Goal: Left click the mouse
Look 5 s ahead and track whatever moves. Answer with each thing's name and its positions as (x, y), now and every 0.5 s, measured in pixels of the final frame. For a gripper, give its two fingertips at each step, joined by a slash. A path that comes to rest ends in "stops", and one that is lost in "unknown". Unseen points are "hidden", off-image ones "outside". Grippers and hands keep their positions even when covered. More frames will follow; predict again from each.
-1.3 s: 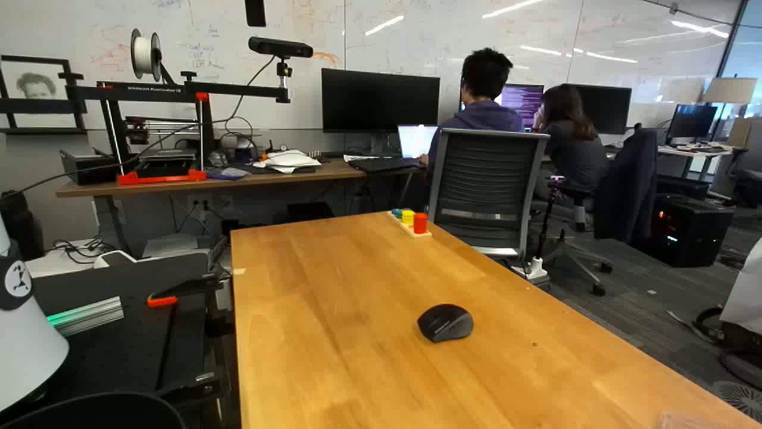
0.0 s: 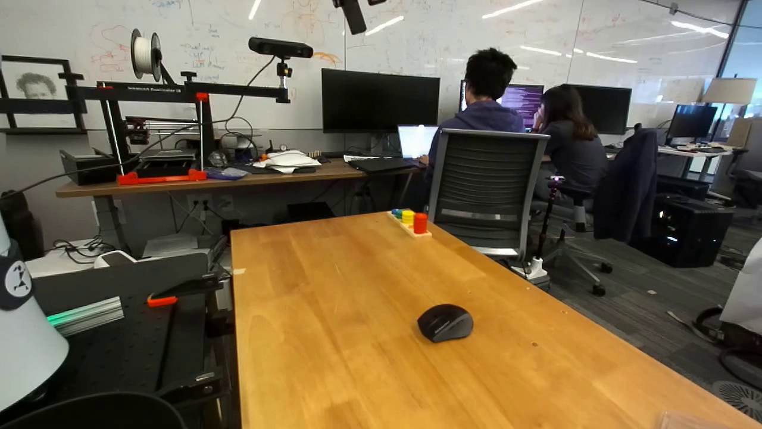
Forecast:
gripper: (381, 1)/(362, 31) (438, 40)/(410, 58) (475, 46)/(444, 61) (471, 29)/(444, 52) (502, 53)/(472, 78) (509, 142)/(479, 152) (486, 236)/(474, 234) (452, 272)/(451, 272) (430, 298)/(429, 297) (437, 314)/(435, 313) (438, 327)/(436, 327)

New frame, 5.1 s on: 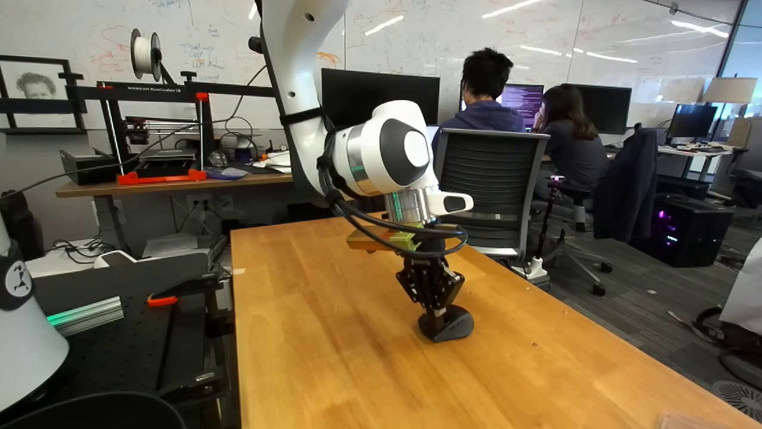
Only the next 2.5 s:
gripper: (438, 328)/(437, 328) (437, 327)/(435, 327) (420, 280)/(418, 279) (395, 217)/(393, 216) (405, 142)/(403, 142) (441, 99)/(438, 99)

